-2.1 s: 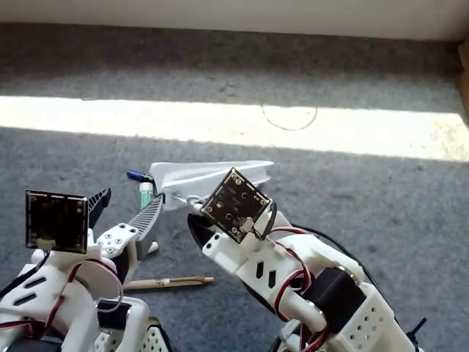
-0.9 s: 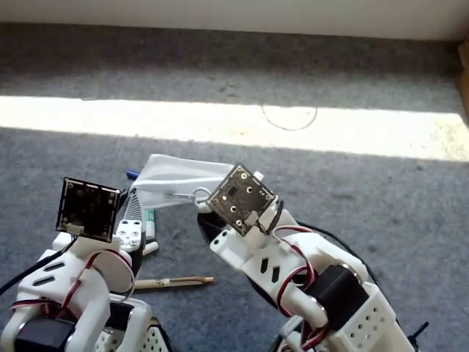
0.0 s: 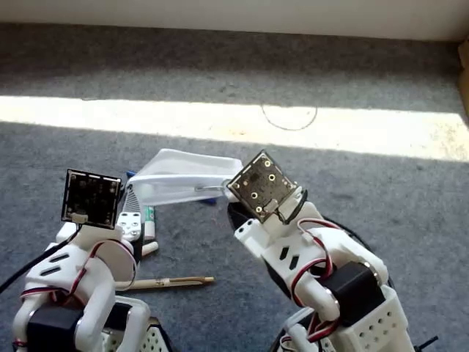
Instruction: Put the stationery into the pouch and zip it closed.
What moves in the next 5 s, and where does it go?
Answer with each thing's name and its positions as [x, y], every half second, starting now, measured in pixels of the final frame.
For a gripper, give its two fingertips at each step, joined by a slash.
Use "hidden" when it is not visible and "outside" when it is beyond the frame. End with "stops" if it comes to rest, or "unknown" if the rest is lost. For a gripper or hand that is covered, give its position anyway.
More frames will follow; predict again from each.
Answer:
white mesh zipper pouch: [186, 178] [187, 177] [188, 176] [209, 177] [218, 171] [208, 167] [225, 169] [219, 176] [187, 170] [153, 155] [138, 155]
left gripper: [128, 184]/[131, 184] [128, 184]/[132, 184] [128, 184]/[132, 184] [126, 187]/[167, 192] [132, 186]/[171, 190] [137, 182]/[152, 181] [135, 185]/[177, 189] [141, 184]/[164, 191] [127, 180]/[137, 182] [94, 168]/[104, 173] [82, 167]/[92, 172]
right gripper: [229, 203]/[236, 198] [244, 195]/[251, 190] [254, 192]/[260, 187] [256, 191]/[263, 186] [255, 191]/[262, 186] [251, 194]/[258, 189] [243, 202]/[251, 196] [244, 205]/[263, 191] [248, 204]/[283, 172] [247, 203]/[293, 166] [238, 205]/[282, 171]

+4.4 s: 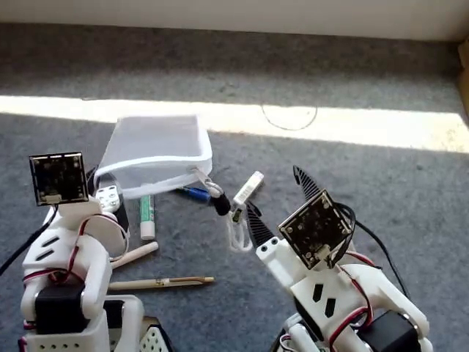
white mesh zipper pouch: [155, 155] [140, 155] [124, 155] [108, 155] [100, 161] stops
beige ballpoint pen: [160, 283] [160, 283] [160, 283] [160, 283] [160, 283] [160, 283] [160, 283] [160, 283] [162, 282] [174, 274] [201, 246]
left gripper: [96, 168]/[106, 173] [84, 167]/[93, 172] [72, 166]/[81, 171] [60, 166]/[69, 170] [55, 173]/[64, 176] stops
right gripper: [248, 203]/[295, 166] [239, 205]/[283, 170] [230, 207]/[272, 175] [221, 209]/[261, 180] [188, 246]/[212, 219] [179, 265]/[197, 238] [176, 279]/[190, 251] [178, 286]/[189, 260] [182, 289]/[189, 272] [191, 284]/[194, 274] [217, 258]/[221, 249]

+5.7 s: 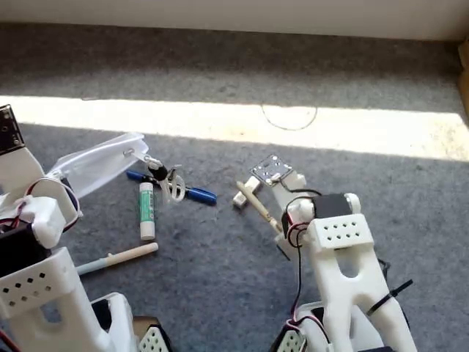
right gripper: [276, 233]/[283, 227] [273, 238]/[282, 231] [263, 228]/[276, 218] [252, 219]/[271, 206] [243, 212]/[266, 196] [244, 217]/[266, 202] [246, 220]/[266, 205] [245, 218]/[265, 203] [243, 212]/[263, 198] [244, 212]/[262, 198] [245, 215]/[261, 203]

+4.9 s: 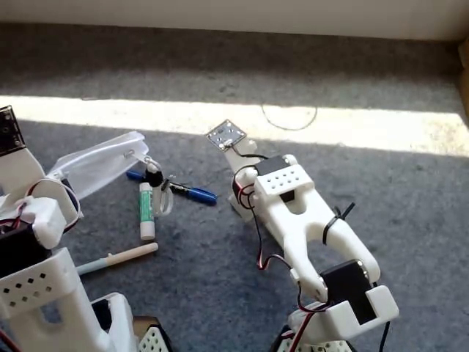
white mesh zipper pouch: [97, 164] [97, 164] [97, 164] [114, 163] [138, 158] [143, 148] stops
beige ballpoint pen: hidden [264, 230] [263, 231] [266, 234] [273, 236] [277, 218] [258, 192] [224, 173] [190, 157] [156, 142] [138, 135]
left gripper: [54, 176]/[63, 179] [54, 176]/[63, 179] [54, 176]/[63, 179] [68, 172]/[77, 175] [88, 163]/[96, 166] [91, 150]/[100, 153] stops
right gripper: [245, 215]/[262, 202] [246, 216]/[259, 207] [247, 217]/[257, 210] [249, 215]/[258, 209] [253, 211]/[262, 206] [258, 196]/[267, 191] [239, 176]/[252, 170] [205, 160]/[221, 152] [171, 143]/[188, 134] [137, 127]/[155, 116] [116, 118]/[133, 107]

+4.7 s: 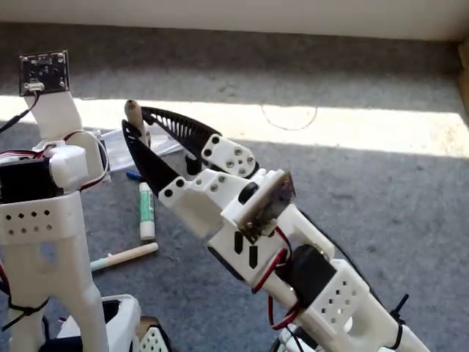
white mesh zipper pouch: [144, 147] [144, 147] [144, 147] [144, 148] [144, 150] [143, 150] [132, 149] [107, 147] [97, 147] stops
beige ballpoint pen: [143, 136] [135, 134] [134, 132] [133, 132] [128, 143] [125, 159] [115, 160] [92, 161] [83, 161] stops
left gripper: [92, 147]/[100, 150] [92, 147]/[100, 150] [92, 147]/[100, 150] [92, 148]/[100, 151] [92, 148]/[100, 151] [91, 149]/[100, 152] [80, 150]/[89, 153] [57, 153]/[66, 156] [48, 154]/[56, 158] stops
right gripper: [123, 120]/[142, 109] [112, 116]/[127, 106] [117, 114]/[132, 105] [122, 114]/[137, 108] [121, 115]/[136, 106] [122, 115]/[138, 102] [129, 129]/[147, 114] [145, 160]/[165, 147] [164, 180]/[185, 164] [179, 192]/[200, 170] [186, 198]/[205, 177]

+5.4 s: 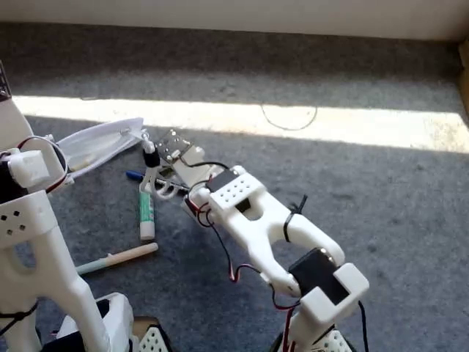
blue and black marker: [171, 187] [176, 184] [187, 180] [214, 174] [239, 182] [256, 207] [261, 209] [264, 212] [264, 213] [264, 213] hidden
right gripper: [190, 201]/[206, 183] [193, 200]/[203, 188] [202, 197]/[209, 189] [226, 191]/[233, 183] [252, 199]/[258, 192] [269, 224]/[276, 216] [272, 229]/[281, 221] [264, 222]/[277, 212] [246, 206]/[266, 192] stops

